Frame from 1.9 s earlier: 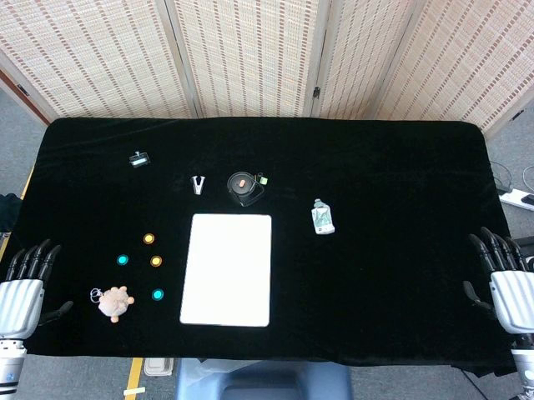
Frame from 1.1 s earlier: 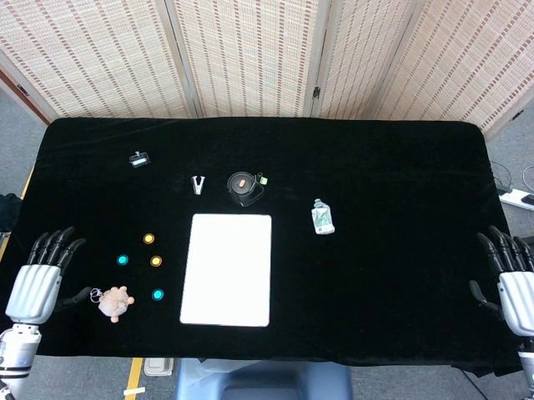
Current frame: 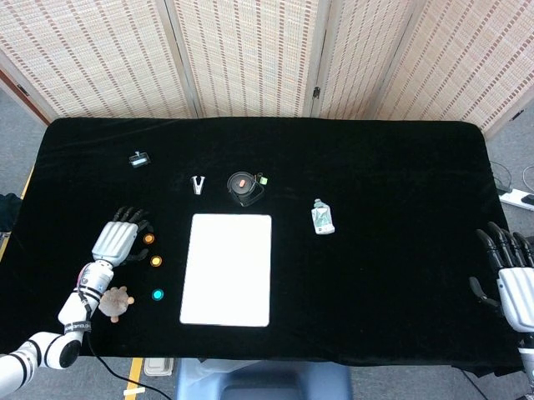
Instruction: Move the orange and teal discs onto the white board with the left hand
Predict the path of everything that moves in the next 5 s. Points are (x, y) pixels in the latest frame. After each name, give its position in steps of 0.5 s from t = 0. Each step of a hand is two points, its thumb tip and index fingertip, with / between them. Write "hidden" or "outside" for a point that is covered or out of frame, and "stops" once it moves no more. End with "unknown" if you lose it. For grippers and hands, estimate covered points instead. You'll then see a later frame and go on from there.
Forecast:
orange disc: (149, 238) (149, 238) (149, 238) (149, 238) (167, 237) (198, 243) (209, 246) stops
left robot hand: (147, 250)/(152, 231) (150, 247)/(153, 232) (149, 245)/(152, 232) (148, 244)/(150, 233) (165, 243)/(169, 231) (196, 249)/(202, 237) (192, 249)/(199, 236) (172, 260)/(178, 247) (161, 267)/(166, 255) (157, 267)/(162, 256) (155, 267)/(159, 255)
right robot hand: (471, 277)/(477, 230) (472, 278)/(478, 231) (472, 278)/(478, 231) (474, 279)/(480, 232) (475, 279)/(482, 232) (480, 281)/(488, 233) (479, 280)/(487, 233) (473, 279)/(480, 231) stops

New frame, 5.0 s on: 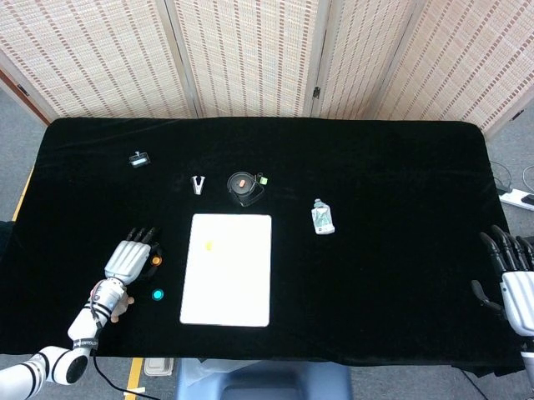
orange disc: (156, 261) (166, 257) (206, 250) (224, 248) stops
left robot hand: (155, 267)/(159, 255) (165, 264)/(169, 252) (204, 257)/(211, 245) (222, 254)/(229, 242) (224, 255)/(233, 242) (201, 242)/(209, 224) (147, 254)/(152, 239) (127, 265)/(131, 249) (122, 266)/(126, 253) stops

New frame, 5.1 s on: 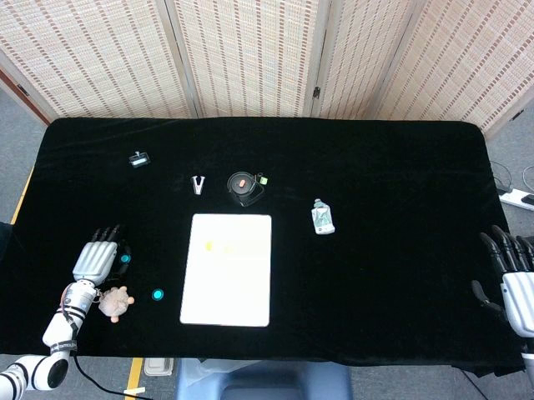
teal disc: (125, 258) (167, 264) (196, 275) (204, 278) (204, 278) (204, 278) (204, 278) (204, 278) (204, 278) (204, 278) hidden
teal disc: (158, 294) (158, 294) (158, 294) hidden hidden (158, 294) (158, 294) (158, 294) (167, 288) (204, 276) (222, 282)
left robot hand: (126, 265)/(129, 253) (166, 271)/(173, 258) (193, 283)/(202, 271) (193, 285)/(202, 270) (175, 288)/(185, 271) (160, 298)/(169, 282) (155, 302)/(163, 288) (156, 300)/(161, 288) (164, 294)/(170, 282) (200, 282)/(209, 269) (218, 288)/(226, 276)

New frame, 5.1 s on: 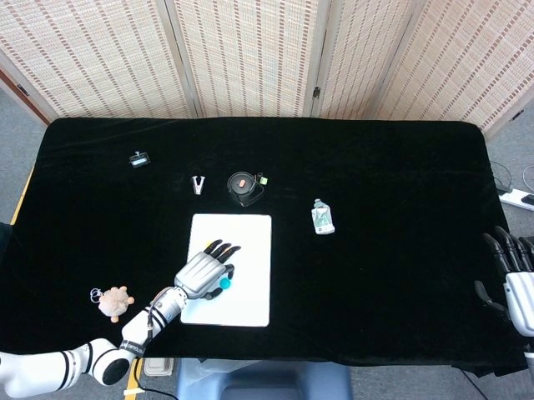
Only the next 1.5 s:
left robot hand: (221, 289)/(229, 277) (221, 286)/(229, 274) (213, 273)/(227, 245) (137, 251)/(140, 216)

